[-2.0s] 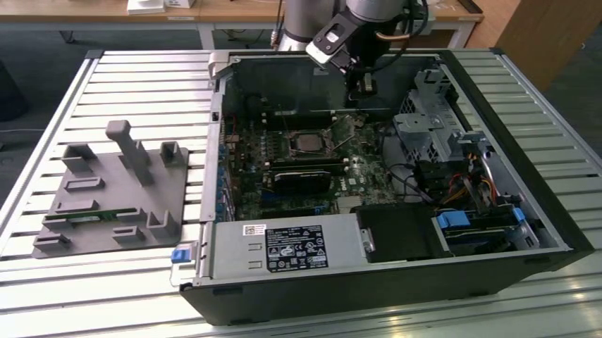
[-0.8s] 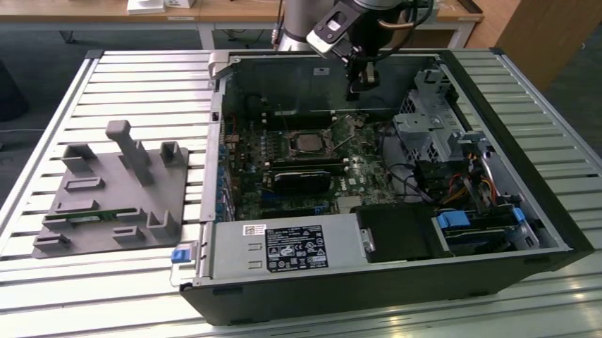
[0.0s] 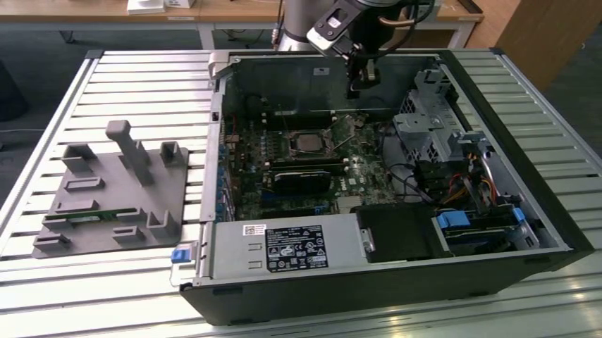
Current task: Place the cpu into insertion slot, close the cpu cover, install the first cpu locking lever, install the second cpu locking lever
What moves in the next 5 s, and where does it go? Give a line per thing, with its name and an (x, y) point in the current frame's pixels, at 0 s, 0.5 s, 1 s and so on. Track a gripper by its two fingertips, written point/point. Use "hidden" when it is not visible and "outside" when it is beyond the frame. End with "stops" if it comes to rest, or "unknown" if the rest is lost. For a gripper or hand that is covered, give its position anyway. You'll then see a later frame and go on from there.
gripper: (351, 105)/(351, 104) (351, 104)/(351, 104) (351, 103)/(351, 103) (351, 102)/(351, 102) (352, 97)/(352, 96) (353, 96)/(353, 95) (353, 95)/(353, 94) stops

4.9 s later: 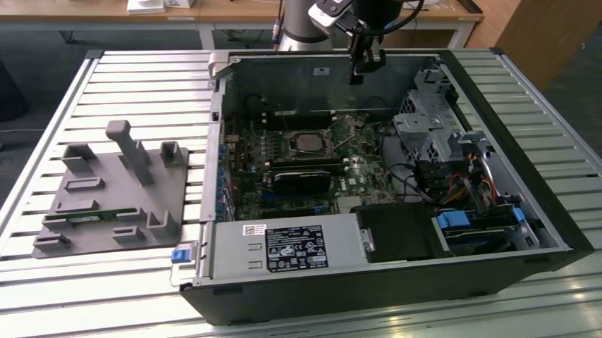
gripper: (354, 91)/(354, 91) (354, 90)/(354, 90) (354, 89)/(354, 89) (354, 88)/(354, 88) (355, 87)/(355, 86) (355, 85)/(355, 85) (355, 84)/(355, 84) (355, 83)/(355, 83) (356, 82)/(356, 82) stops

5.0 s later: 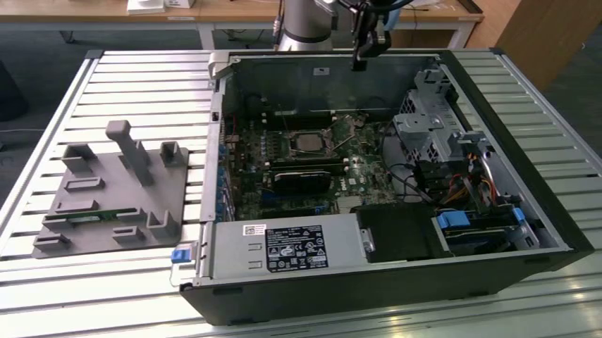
gripper: (357, 78)/(357, 78) (357, 77)/(357, 77) (358, 77)/(358, 77) (358, 77)/(358, 77) (358, 77)/(358, 77) (358, 77)/(358, 77) (358, 80)/(358, 79) (359, 81)/(359, 81) (358, 85)/(358, 85) (358, 90)/(358, 90) (358, 94)/(358, 94)

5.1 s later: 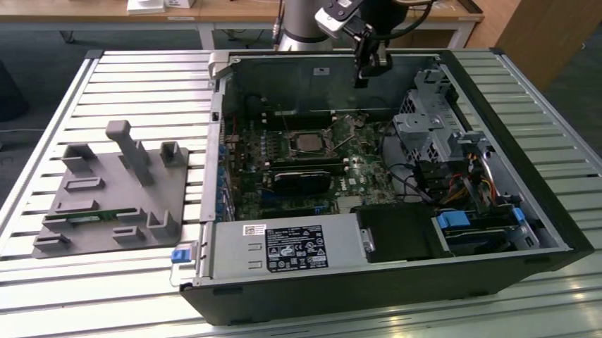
gripper: (359, 94)/(359, 94) (360, 96)/(360, 96) (359, 100)/(359, 100) (360, 102)/(360, 102) (359, 105)/(359, 105) (359, 108)/(359, 108) (360, 109)/(360, 108) (360, 110)/(360, 110) (360, 113)/(360, 113) (360, 115)/(360, 115) (360, 118)/(360, 118)

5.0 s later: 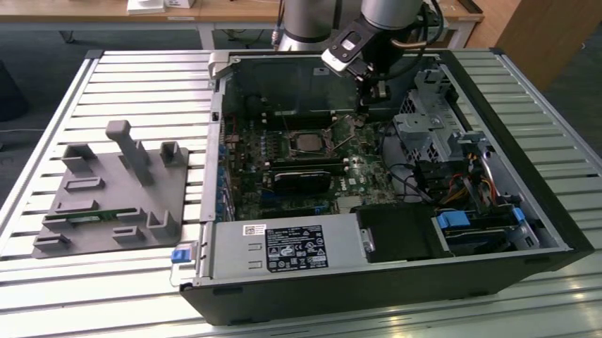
gripper: (360, 118)/(360, 118) (359, 120)/(359, 119) (359, 122)/(359, 122) (360, 124)/(360, 124) (360, 125)/(360, 125) (360, 126)/(360, 126) (361, 127)/(361, 127) (361, 129)/(361, 129) (360, 131)/(360, 131) (356, 131)/(356, 131) (349, 131)/(349, 131)

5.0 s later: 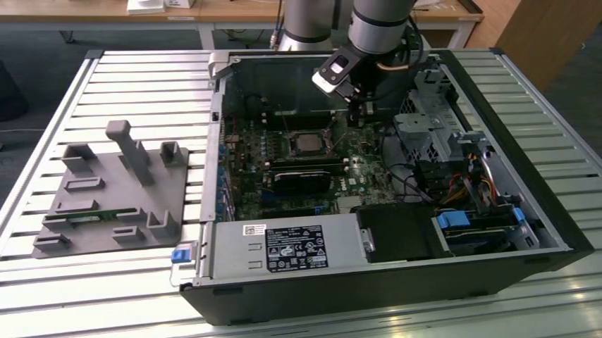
metal CPU locking lever: (340, 140) (337, 139) (335, 139) (332, 138) (329, 138) (326, 139) (325, 140) (323, 141) (321, 142) (319, 144) (317, 145)
gripper: (349, 131)/(349, 131) (343, 132)/(343, 131) (336, 132)/(336, 132) (333, 133)/(332, 133) (330, 135)/(330, 135) (323, 136)/(323, 136) (321, 139)/(321, 139) (315, 141)/(315, 141) (312, 142)/(312, 142) (307, 144)/(307, 144) (302, 146)/(302, 145)

